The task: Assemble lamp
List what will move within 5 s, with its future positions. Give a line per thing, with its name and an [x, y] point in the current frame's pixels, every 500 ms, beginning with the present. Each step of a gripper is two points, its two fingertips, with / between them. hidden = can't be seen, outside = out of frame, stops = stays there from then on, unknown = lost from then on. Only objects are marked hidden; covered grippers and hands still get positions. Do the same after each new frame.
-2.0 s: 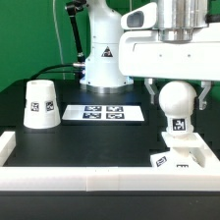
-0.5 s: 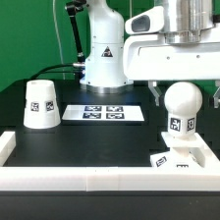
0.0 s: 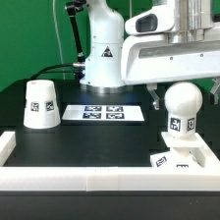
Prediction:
gripper: [164, 108]/[206, 104] [164, 110]/[199, 103] [171, 113]/[189, 104] [187, 116]/[187, 105] [186, 116]/[184, 107] [179, 115]/[189, 107] [172, 113]/[200, 109] [168, 112]/[202, 111] [162, 111]/[199, 113] [167, 109]/[198, 115] [172, 108]/[195, 116]

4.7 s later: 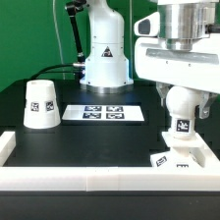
gripper: [171, 108]/[198, 115] [174, 108]/[196, 116] [168, 109]/[207, 114] [164, 111]/[208, 110] [166, 114]/[204, 108] [174, 114]/[199, 107] [178, 115]/[190, 107] [177, 117]/[187, 109] [172, 115]/[194, 110] [165, 114]/[197, 111] [162, 113]/[198, 114]

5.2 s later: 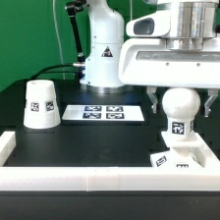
gripper: [162, 112]/[198, 115] [168, 110]/[199, 116] [172, 109]/[197, 118] [168, 110]/[205, 116] [167, 111]/[211, 111] [165, 113]/[207, 109] [169, 114]/[198, 107] [177, 115]/[191, 106] [178, 115]/[184, 107] [174, 115]/[186, 108] [167, 113]/[194, 109]

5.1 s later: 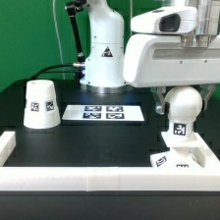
white lamp bulb: [183, 112] [182, 112] [181, 112] [183, 112] [180, 111] [176, 110] stops
white lamp base: [179, 156] [179, 155] [179, 155] [179, 155] [176, 154] [172, 154] stops
gripper: [166, 112]/[196, 110] [163, 110]/[198, 111] [162, 109]/[198, 112] [169, 108]/[199, 114] [172, 106]/[190, 116] [175, 105]/[193, 116] [174, 99]/[202, 112] [173, 96]/[201, 108] [166, 99]/[192, 111] [151, 98]/[181, 109] [120, 98]/[151, 106]

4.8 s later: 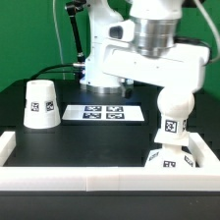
white lamp shade: [42, 105] [42, 105] [42, 105] [42, 105] [42, 105] [41, 105] [41, 105] [40, 105] [41, 105] [40, 104] [52, 100]
gripper: [130, 98]/[162, 106] [111, 99]/[143, 106] [79, 93]/[112, 95] [62, 92]/[95, 95] [55, 83]/[86, 84] [40, 85]/[70, 85] [39, 85]/[69, 86] [37, 91]/[66, 92] [44, 93]/[62, 94] [52, 93]/[54, 94] [64, 91]/[65, 91]

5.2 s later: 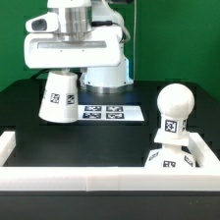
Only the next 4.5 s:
white lamp bulb: [175, 110] [175, 110] [175, 110] [175, 110] [175, 110] [174, 110] [172, 111] [170, 111] hidden hidden
white lamp base: [171, 154] [171, 154] [171, 154] [171, 154] [171, 154] [170, 154] [168, 154] [167, 155] [162, 155] [152, 154]
white lamp shade: [61, 98] [76, 91] [91, 84] [117, 71] [126, 63] [139, 67] [154, 78] [170, 90] [167, 102] [155, 109]
gripper: [73, 87]/[75, 87] [87, 78]/[89, 78] [105, 71]/[107, 71] [133, 55]/[136, 55] [134, 54]/[137, 54] [164, 35]/[167, 34] [197, 43]/[200, 43] [189, 71]/[192, 71] [186, 87]/[189, 86] [179, 86]/[194, 85]

